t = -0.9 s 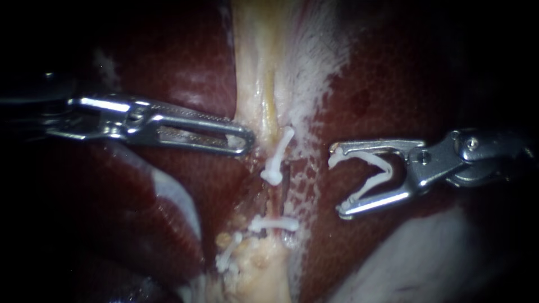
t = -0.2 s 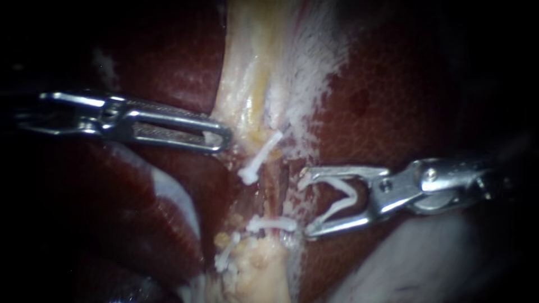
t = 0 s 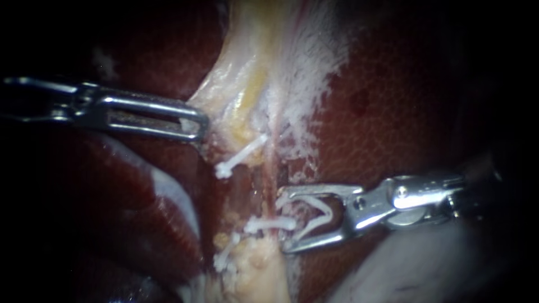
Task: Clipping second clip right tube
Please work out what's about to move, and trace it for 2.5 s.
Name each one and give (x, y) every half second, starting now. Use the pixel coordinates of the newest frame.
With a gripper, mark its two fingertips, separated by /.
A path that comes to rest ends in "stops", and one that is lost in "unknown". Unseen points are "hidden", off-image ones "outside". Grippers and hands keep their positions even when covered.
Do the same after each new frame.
white surgical clip: (306, 218) (294, 222) (290, 217) (279, 222) (269, 226) (263, 229)
pale yellow gallbladder tissue: (243, 84) (226, 86) stops
closed white surgical clip: (240, 157) (208, 152) stops
left gripper: (207, 121)/(204, 129) (173, 109)/(169, 117) (168, 113)/(163, 121) (170, 113)/(166, 122) stops
right gripper: (279, 191)/(283, 248) (266, 197)/(272, 255) (263, 193)/(269, 250) (253, 205)/(256, 247) (243, 217)/(242, 244) (237, 224)/(234, 242)

